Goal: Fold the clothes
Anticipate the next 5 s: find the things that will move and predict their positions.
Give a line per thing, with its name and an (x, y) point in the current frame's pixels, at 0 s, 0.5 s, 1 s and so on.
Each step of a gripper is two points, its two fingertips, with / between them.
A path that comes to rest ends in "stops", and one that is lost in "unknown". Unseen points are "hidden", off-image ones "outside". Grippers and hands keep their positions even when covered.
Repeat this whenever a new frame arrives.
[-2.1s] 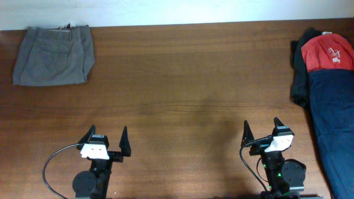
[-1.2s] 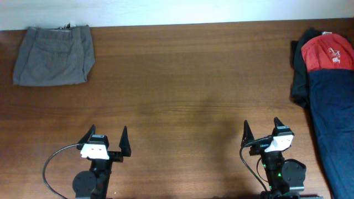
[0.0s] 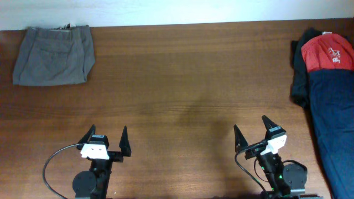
robot's right gripper: (236, 125)/(263, 116) (267, 99)/(306, 94) (310, 64)/(347, 70) (313, 67)/(344, 69) (306, 79)/(333, 76) (312, 83)/(339, 80) (317, 84)/(339, 82) (308, 79)/(332, 76) (310, 81)/(335, 78) (307, 83)/(332, 79) (312, 81)/(338, 78)

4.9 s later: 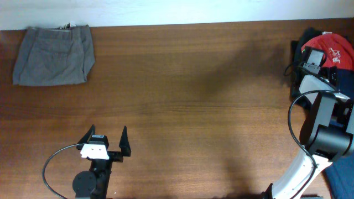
robot's right gripper: (311, 81)/(337, 78) (314, 82)/(339, 79) (323, 84)/(337, 83) (318, 82)/(335, 80) (321, 82)/(331, 81) (328, 81)/(329, 81) (347, 70)/(348, 70) (326, 73)/(331, 74) (315, 73)/(333, 75) (313, 72)/(331, 73) (315, 71)/(321, 71)

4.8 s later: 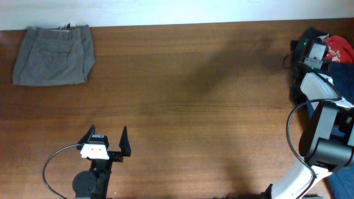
navy blue shorts: (337, 126) (337, 126) (337, 111) (287, 101) (232, 104) (199, 105) (184, 111) stops
robot's right gripper: (310, 71)/(326, 72) (321, 71)/(321, 71) (337, 55)/(337, 55) (261, 39)/(263, 39) (184, 59)/(185, 59) (136, 100)/(136, 100) (139, 91)/(150, 89) (221, 68)/(241, 73) (231, 106)/(253, 116) (230, 134)/(249, 152) (225, 134)/(243, 154)

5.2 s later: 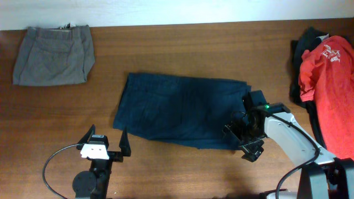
robot's left gripper: (95, 125)/(124, 126) (95, 125)/(124, 126) (95, 125)/(124, 126) (95, 125)/(124, 126) (95, 125)/(124, 126) (94, 126)/(123, 126) (109, 118)/(139, 131) (98, 89)/(130, 99) (117, 75)/(140, 80) (114, 89)/(134, 89) (118, 105)/(136, 102)
robot's right gripper: (224, 137)/(242, 157) (222, 137)/(240, 156) (232, 129)/(240, 137) (230, 120)/(250, 134) (235, 114)/(261, 125) (252, 102)/(284, 111) (265, 111)/(299, 121) (270, 107)/(305, 119) (270, 107)/(305, 119) stops

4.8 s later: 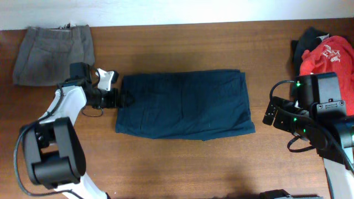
navy blue shorts: (184, 105) (184, 105) (186, 105) (172, 103) (158, 102) (140, 96) (141, 94) (153, 95) (160, 95) (148, 92) (154, 86)
robot's left gripper: (116, 101)/(135, 100) (122, 105)/(136, 103) (128, 107)/(134, 106) (130, 107)/(130, 107) (106, 94)/(106, 94) (88, 72)/(88, 72) (113, 69)/(113, 69) (135, 69)/(135, 69) (136, 75)/(136, 75) (105, 62)/(105, 62) (111, 59)/(111, 59)
robot's right gripper: (270, 110)/(306, 121) (270, 110)/(306, 121) (270, 110)/(306, 121) (270, 110)/(305, 121) (268, 109)/(303, 119) (264, 105)/(299, 115) (257, 95)/(290, 104) (240, 83)/(268, 90) (249, 80)/(277, 89) (247, 82)/(274, 91) (247, 82)/(274, 91)

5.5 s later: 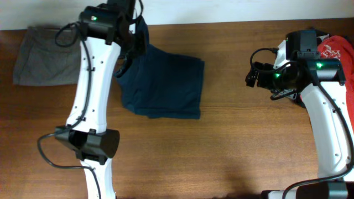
navy blue shorts: (159, 81) (178, 82) (183, 82) (188, 82) (188, 84) (179, 82) (174, 79) (170, 76) (168, 74) (173, 73) (178, 72)
robot's left gripper: (135, 51)/(135, 51) (165, 51)/(165, 51) (167, 54)/(167, 54) (160, 61)/(160, 61) (159, 63)/(159, 63) (145, 62)/(145, 62) (111, 59)/(111, 59) (126, 45)/(126, 45) (145, 45)/(145, 45) (170, 44)/(170, 44) (177, 47)/(177, 47)
robot's right gripper: (247, 79)/(273, 88) (241, 75)/(266, 84) (231, 82)/(253, 91) (233, 78)/(233, 78) (226, 85)/(226, 85) (221, 86)/(221, 86) (215, 88)/(215, 88) (213, 88)/(213, 88) (212, 89)/(212, 89) (208, 90)/(209, 90) (223, 91)/(223, 91)

